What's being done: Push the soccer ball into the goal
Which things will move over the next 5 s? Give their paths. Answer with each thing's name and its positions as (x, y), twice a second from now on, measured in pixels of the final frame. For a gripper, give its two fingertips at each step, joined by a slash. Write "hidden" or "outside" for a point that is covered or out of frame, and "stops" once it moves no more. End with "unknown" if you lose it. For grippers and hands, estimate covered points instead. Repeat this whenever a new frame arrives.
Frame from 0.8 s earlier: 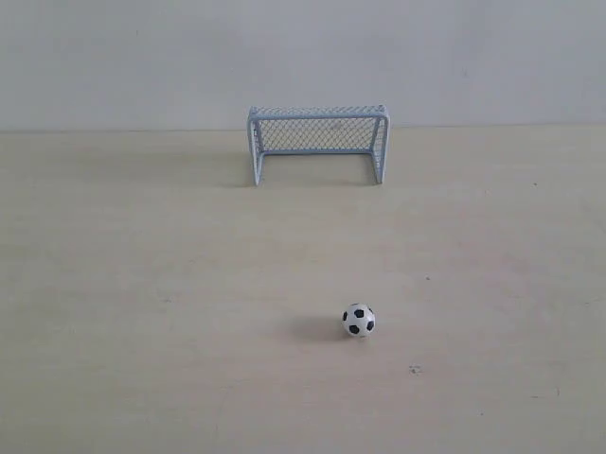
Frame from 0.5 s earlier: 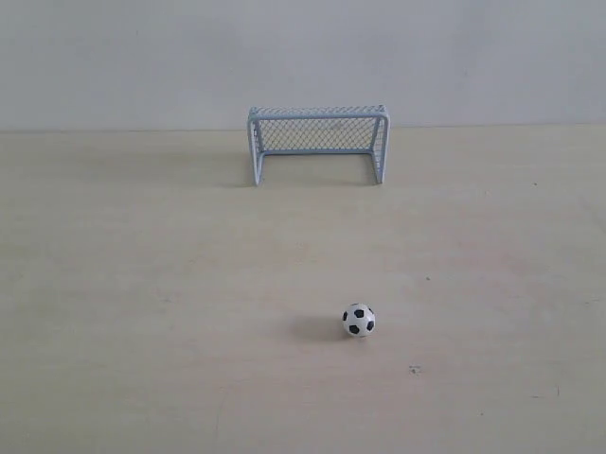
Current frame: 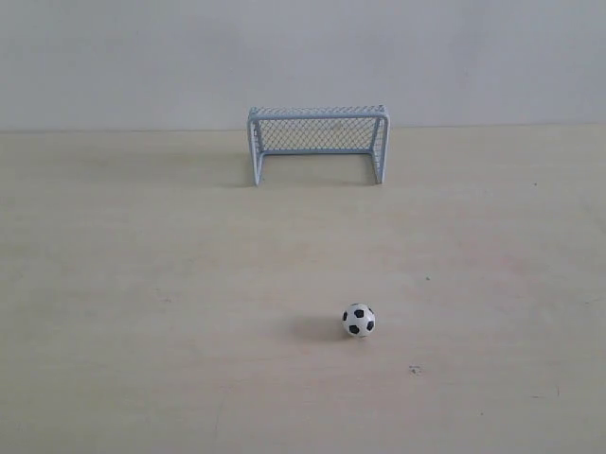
small black and white soccer ball: (359, 321) (359, 321) (359, 321) (359, 321) (359, 321) hidden hidden (309, 188) hidden hidden hidden
black robot gripper: outside outside outside outside (453, 402)/(398, 349) (442, 415)/(388, 366) (418, 397)/(372, 351) (380, 278)/(361, 214) (393, 370)/(375, 280) (384, 423)/(375, 326) (370, 408)/(365, 315)

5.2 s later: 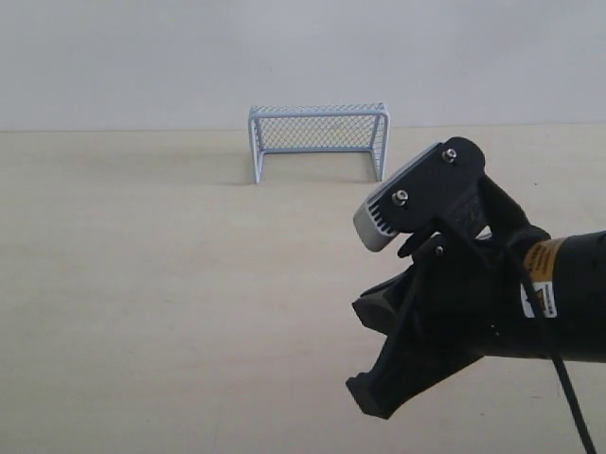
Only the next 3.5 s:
black robot gripper: (365, 401)/(362, 310) (436, 247)/(440, 195) outside outside outside outside outside outside

